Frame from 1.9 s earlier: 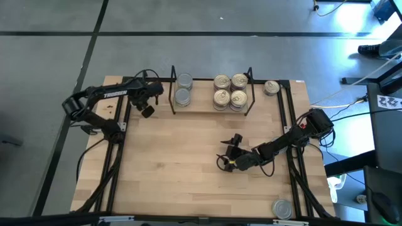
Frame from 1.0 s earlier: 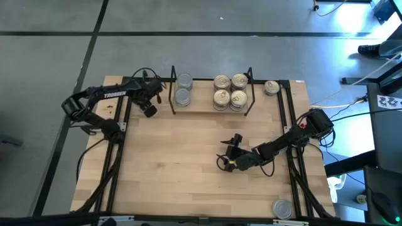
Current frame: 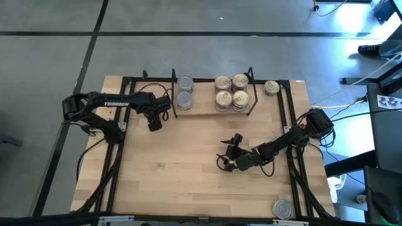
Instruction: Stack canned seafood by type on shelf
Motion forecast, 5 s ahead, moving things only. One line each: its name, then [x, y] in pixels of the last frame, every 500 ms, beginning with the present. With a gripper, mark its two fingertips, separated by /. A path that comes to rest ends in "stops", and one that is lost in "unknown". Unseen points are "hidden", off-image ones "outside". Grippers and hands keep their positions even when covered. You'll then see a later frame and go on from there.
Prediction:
small gold pull-tab can: hidden hidden hidden [173, 142] [188, 152] [203, 155] [198, 156] [196, 156] stops
robot's left gripper: [152, 113]/[154, 117] [155, 117]/[156, 122] [158, 126]/[158, 132] [172, 139]/[172, 145] [188, 147]/[188, 152] [205, 150]/[204, 156] [195, 151]/[195, 157] [192, 153]/[191, 159] [189, 152]/[189, 157] stops
robot's right gripper: [216, 154]/[220, 142] [216, 154]/[220, 142] [216, 154]/[220, 142] [216, 154]/[220, 143] [216, 156]/[219, 144] [211, 159]/[214, 146] [206, 165]/[206, 151] [206, 167]/[205, 154] [202, 167]/[198, 157] [200, 160]/[195, 152] [198, 160]/[193, 153]

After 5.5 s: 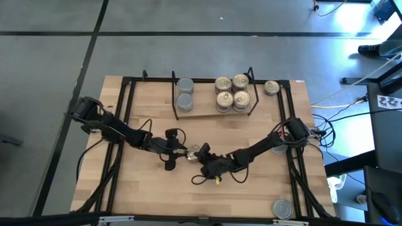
small gold pull-tab can: [194, 153] [197, 131] [200, 108] [202, 94] [205, 90] stops
robot's left gripper: [188, 150]/[188, 156] [179, 144]/[180, 149] [179, 144]/[180, 149] stops
robot's right gripper: [197, 159]/[194, 153] [198, 141]/[197, 134] [200, 112]/[200, 104] [202, 97]/[204, 90] [204, 95]/[206, 88] [205, 93]/[207, 85] [204, 96]/[207, 85] [203, 99]/[206, 88] [211, 130]/[212, 116] [239, 154]/[241, 142] [259, 136]/[262, 128]

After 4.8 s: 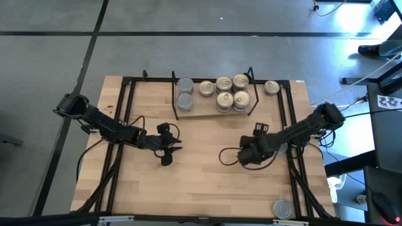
robot's right gripper: [253, 146]/[255, 137] [265, 115]/[272, 110] [269, 89]/[277, 87] [269, 85]/[273, 84] [273, 75]/[273, 75] [274, 79]/[275, 78] [273, 84]/[274, 83] [271, 86]/[271, 86] [269, 90]/[269, 90] [271, 93]/[271, 92] [271, 99]/[271, 98]

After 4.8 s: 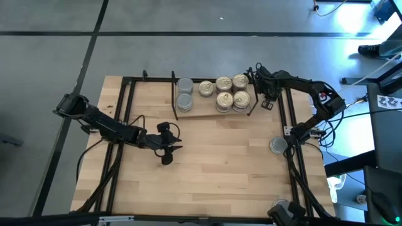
small gold pull-tab can: hidden hidden hidden hidden [273, 100] [273, 102] [273, 104] [273, 105] [271, 108] stops
robot's left gripper: [182, 141]/[183, 146] [182, 141]/[183, 146] [182, 141]/[183, 146] [186, 133]/[187, 138] [181, 115]/[184, 120] [175, 111]/[178, 115] [167, 111]/[171, 115] stops
robot's right gripper: [271, 97]/[271, 97] [273, 102]/[273, 102] [275, 103]/[275, 103] [271, 94]/[272, 94] [269, 92]/[269, 92] [269, 92]/[269, 92] [271, 97]/[271, 97] [271, 105]/[271, 105] [273, 105]/[273, 105] [273, 108]/[273, 108] [273, 110]/[274, 110]

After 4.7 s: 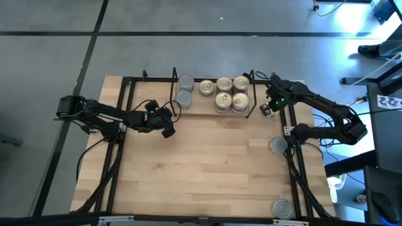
small gold pull-tab can: [270, 109] [270, 109] [270, 109] [271, 114] hidden hidden hidden hidden [211, 148] stops
robot's left gripper: [168, 112]/[170, 117] [168, 112]/[170, 117] [168, 112]/[170, 117] [168, 112]/[170, 117] [168, 112]/[170, 117] [168, 112]/[170, 117] [168, 113]/[171, 117] [176, 123]/[179, 128] [181, 138]/[183, 143] [187, 142]/[189, 147] [194, 140]/[195, 146]
robot's right gripper: [272, 108]/[272, 107] [274, 113]/[274, 113] [273, 110]/[273, 110] [274, 119]/[274, 118] [268, 125]/[269, 125] [265, 132]/[265, 131] [252, 140]/[252, 140] [231, 149]/[231, 149] [214, 151]/[214, 151] [201, 153]/[201, 152] [216, 153]/[216, 153]

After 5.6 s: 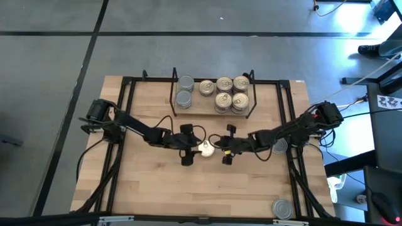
small gold pull-tab can: [206, 148] [205, 149] [205, 151] [202, 150] [200, 149] [199, 149] [198, 149] [197, 149] [197, 149] [198, 144] [199, 137]
robot's left gripper: [202, 141]/[202, 151] [203, 143]/[203, 153] [201, 146]/[201, 155] [196, 145]/[196, 154] [196, 145]/[195, 154] [195, 145]/[195, 155] [194, 144]/[194, 154] [194, 144]/[194, 154] [194, 144]/[194, 154] [192, 143]/[192, 152] [179, 135]/[180, 144]
robot's right gripper: [214, 145]/[215, 144] [214, 142]/[214, 141] [214, 142]/[214, 141] [211, 152]/[210, 146] [211, 159]/[206, 149] [209, 156]/[204, 148] [206, 154]/[201, 147] [204, 153]/[199, 147] [201, 154]/[197, 150] [201, 154]/[198, 149] [199, 135]/[199, 128]

